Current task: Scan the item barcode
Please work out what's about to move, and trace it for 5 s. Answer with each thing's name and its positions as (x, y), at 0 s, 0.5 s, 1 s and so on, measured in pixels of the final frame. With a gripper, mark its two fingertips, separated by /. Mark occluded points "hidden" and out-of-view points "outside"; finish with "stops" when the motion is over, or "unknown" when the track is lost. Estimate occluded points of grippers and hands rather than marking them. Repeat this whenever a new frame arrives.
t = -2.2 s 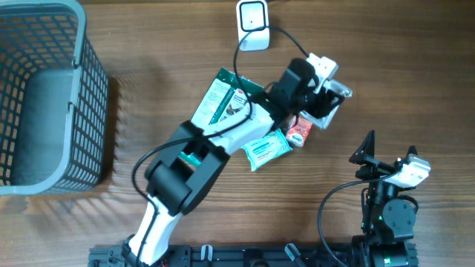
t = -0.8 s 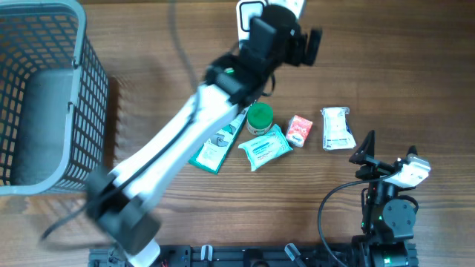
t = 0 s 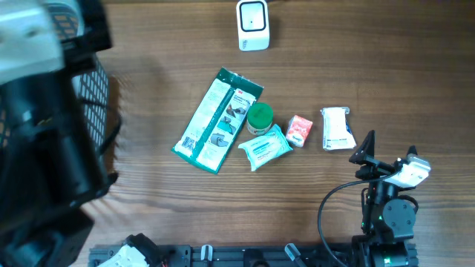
robot's left gripper: outside outside outside outside outside outside (64, 154)/(128, 156) (118, 145)/(156, 141) (136, 161)/(171, 158) (125, 180)/(160, 171) (129, 163)/(168, 168)
robot's right gripper: (371, 132)/(410, 146) (371, 132)/(410, 146) (371, 132)/(410, 146) (371, 132)/(410, 146) (371, 132)/(410, 146) (371, 132)/(410, 146) (370, 132)/(409, 145) (313, 152)/(327, 152) (313, 139)/(339, 159) (267, 110)/(285, 132) (268, 112)/(302, 129)

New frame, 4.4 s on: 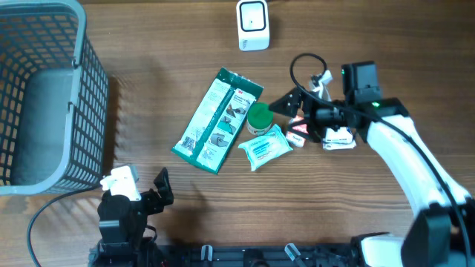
jar with green lid: (260, 119) (260, 119) (260, 119) (260, 118) (260, 117) (261, 115) (243, 123) (246, 121) hidden hidden hidden
robot's left gripper: (128, 179)/(163, 171) (127, 162)/(167, 166) stops
robot's right gripper: (269, 107)/(285, 127) (261, 113)/(294, 128) (253, 98)/(283, 120) (246, 99)/(266, 129) (247, 112)/(266, 134) (251, 108)/(269, 121) (227, 117)/(247, 129) (211, 141)/(236, 146) (240, 32)/(269, 36) outside (251, 14)/(275, 15)

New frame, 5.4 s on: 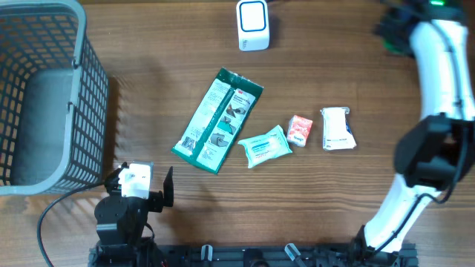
white sachet: (338, 128) (338, 128) (338, 128) (338, 128) (338, 128) (336, 130) (327, 138) (295, 118) (263, 99) hidden hidden
jar with green lid: (397, 42) (438, 97) (441, 103) stops
robot's right gripper: (382, 30)/(406, 44) (442, 93)/(457, 114) (440, 73)/(459, 106) (320, 91)/(354, 95) (315, 124)/(349, 122) (321, 120)/(353, 118) (317, 131)/(334, 133) (282, 95)/(291, 99) (255, 91)/(262, 91) (246, 50)/(261, 45) outside

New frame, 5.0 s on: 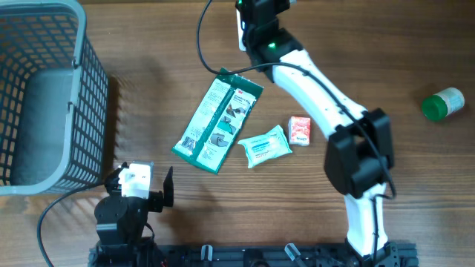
white sachet: hidden hidden (296, 13) (381, 50) (424, 87) (433, 93) stops
jar with green lid: (442, 103) (442, 103) (442, 103) (443, 104) (449, 106) (458, 109) stops
small red tissue pack: (300, 131) hidden hidden (300, 131) (300, 131) (300, 131) (300, 131) (300, 131) (299, 135) (288, 137) (269, 157)
robot's right gripper: outside (245, 9)/outside (277, 2)/outside (414, 56)/(433, 54) (431, 77)/(463, 94) (331, 48)/(364, 66) (276, 108)/(305, 100) (283, 123)/(304, 111) (290, 128)/(299, 123) (290, 119)/(292, 120) (280, 150)/(282, 152)

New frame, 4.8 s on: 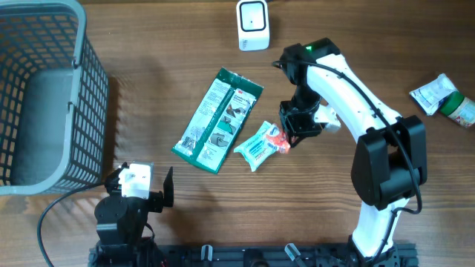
small red tissue pack: (278, 139) (255, 184) (254, 190) (254, 192) (254, 192) (252, 191) (246, 188) (240, 184) (233, 177) (235, 138) (238, 30)
robot's right gripper: (290, 145)/(291, 146) (244, 132)/(275, 156) (247, 127)/(279, 143) (289, 170)/(333, 169) (271, 149)/(308, 156) (241, 185)/(266, 182) (249, 190)/(264, 186) (254, 190)/(256, 191) (241, 181)/(242, 183) (235, 150)/(236, 151) (258, 18)/(260, 19)

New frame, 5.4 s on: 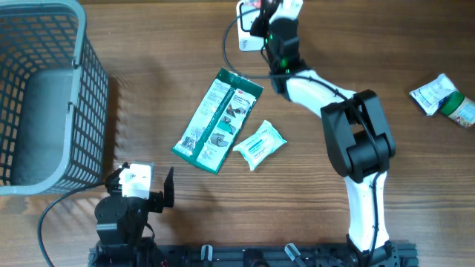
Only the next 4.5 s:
small red tissue pack: (252, 2) (252, 12) hidden (444, 132) hidden (452, 141) stops
teal wipes pack: (260, 145) (260, 145) (260, 145) (260, 145) (259, 146) (254, 147) (249, 145) (233, 149) (254, 156) (274, 163)
robot's right gripper: outside (259, 11)/(260, 12) (389, 62)/(391, 63) (419, 85)/(442, 114) (279, 116)/(308, 138) (254, 139)/(271, 154) (257, 142)/(257, 143) (239, 144)/(240, 146) (253, 132)/(253, 133) (286, 162)/(286, 163)

